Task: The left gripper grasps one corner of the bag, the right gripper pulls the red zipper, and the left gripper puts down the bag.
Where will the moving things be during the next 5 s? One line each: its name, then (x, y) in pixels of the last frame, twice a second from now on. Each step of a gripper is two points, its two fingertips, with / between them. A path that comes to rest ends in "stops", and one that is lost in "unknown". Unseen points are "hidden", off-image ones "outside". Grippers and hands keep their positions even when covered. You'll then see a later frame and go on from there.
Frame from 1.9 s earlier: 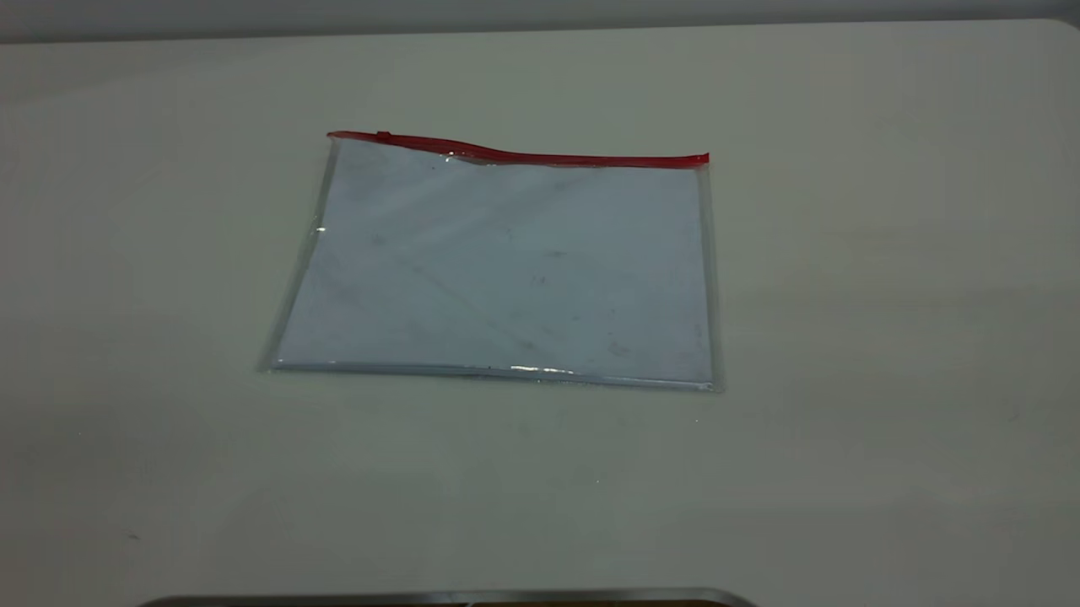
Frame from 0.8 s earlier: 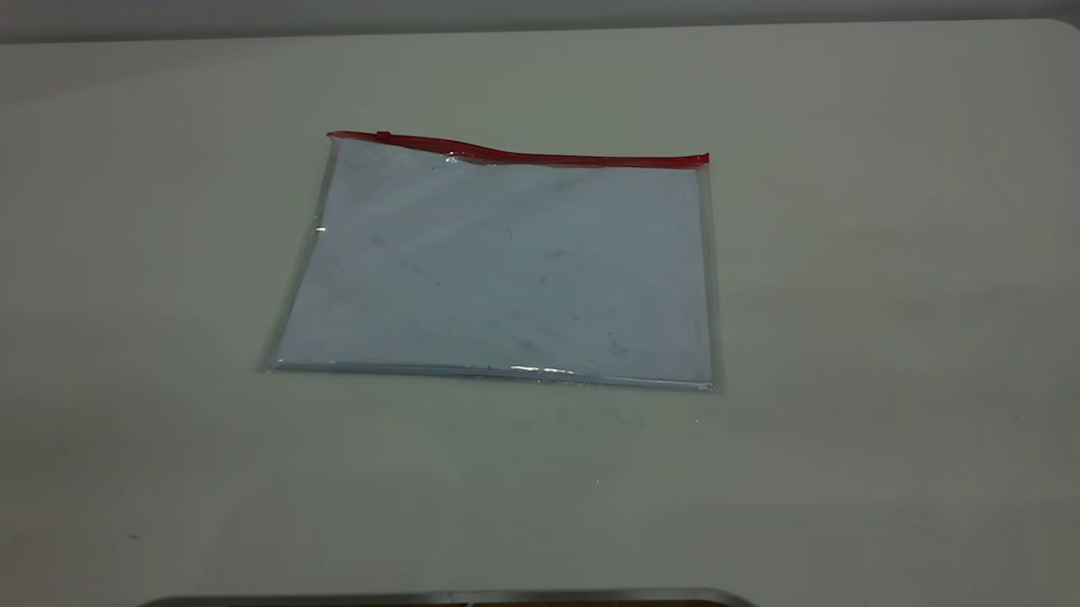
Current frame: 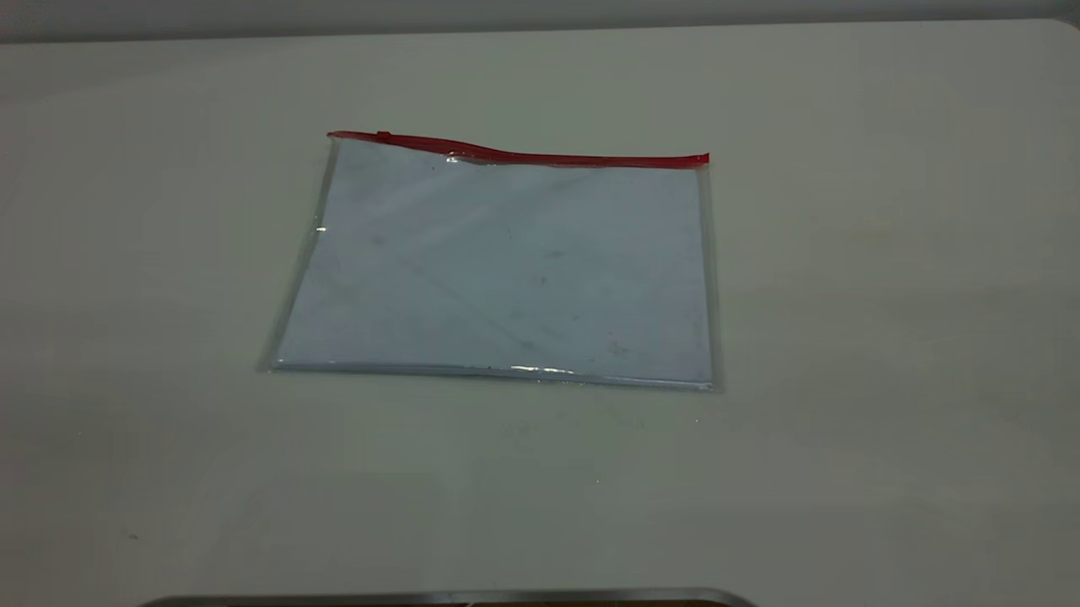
clear plastic bag with red zipper: (503, 265) (503, 265) (503, 265) (503, 265) (503, 265) (503, 265) (507, 266) (530, 274) (542, 278) (529, 259) (534, 257)
robot's left gripper: outside outside outside (115, 33)/(185, 17) (250, 92)/(301, 73) (301, 175)/(345, 153) (336, 176)/(374, 158) (373, 179)/(386, 171) (379, 176)/(383, 174) (390, 121)/(390, 122) (423, 104)/(422, 107)
robot's right gripper: outside outside outside outside outside outside outside outside outside outside (814, 39)/(867, 12)

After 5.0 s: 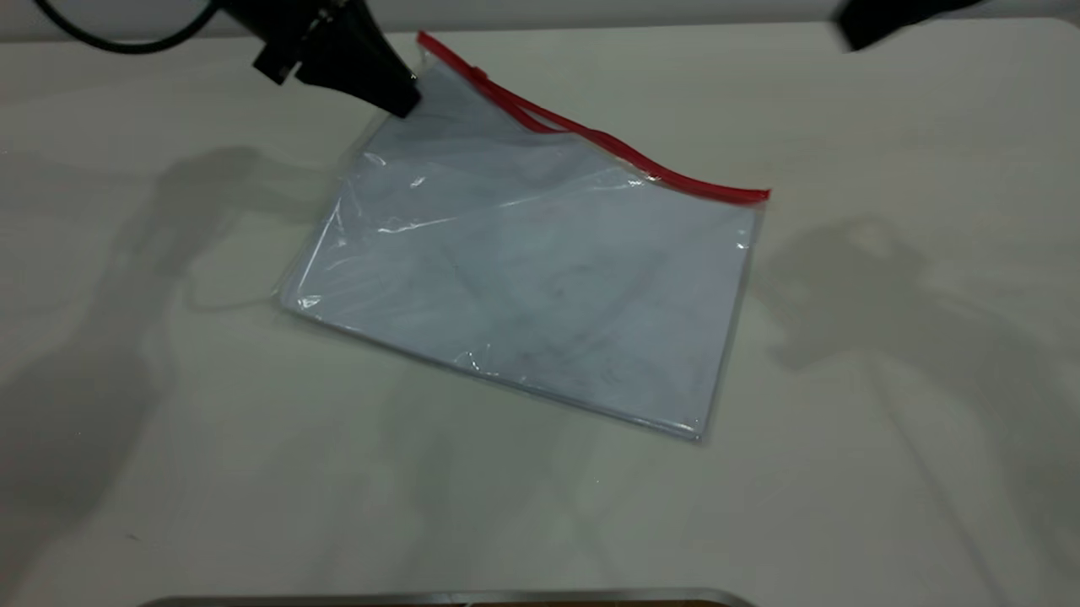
clear plastic bag with red zipper: (528, 255) (593, 289) (622, 300) (650, 310) (652, 309) (654, 309) (652, 310) (639, 313) (640, 300) (646, 292) (651, 305)
robot's left gripper: (418, 104)/(417, 106) (493, 122)/(491, 126) (549, 120)/(546, 124) (560, 108)/(557, 112) (560, 107)/(558, 112) (565, 101)/(563, 105) (567, 102)/(565, 106) (572, 100)/(570, 105) (570, 87)/(568, 91) (552, 85)/(551, 89) (505, 114)/(503, 118)
robot's right gripper: (839, 36)/(894, 10) (653, 67)/(688, 40) (619, 105)/(651, 80) (615, 98)/(639, 85) (623, 94)/(635, 88) (627, 92)/(632, 89) (642, 107)/(644, 106) (671, 141)/(673, 139) (720, 152)/(723, 150) (758, 177)/(761, 175) (865, 250)/(869, 248)

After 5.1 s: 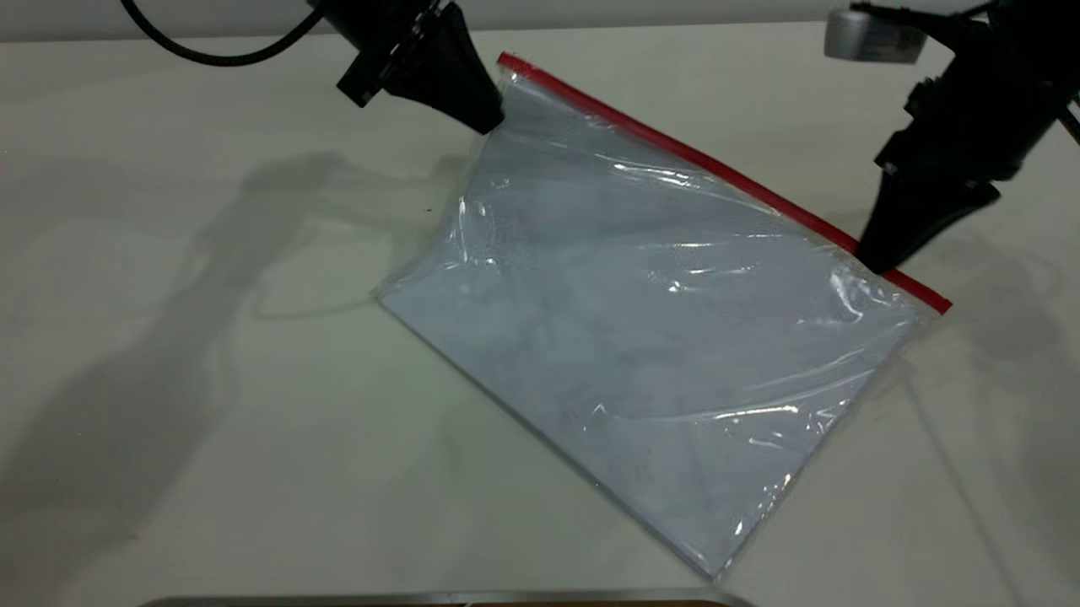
clear plastic bag with red zipper: (651, 307) (611, 321) (601, 347) stops
robot's left gripper: (497, 122)/(496, 125) (466, 146)/(464, 150) (451, 123)/(452, 148) outside outside stops
robot's right gripper: (876, 261)/(880, 260) (917, 288)/(928, 285) (867, 225)/(916, 217) outside outside stops

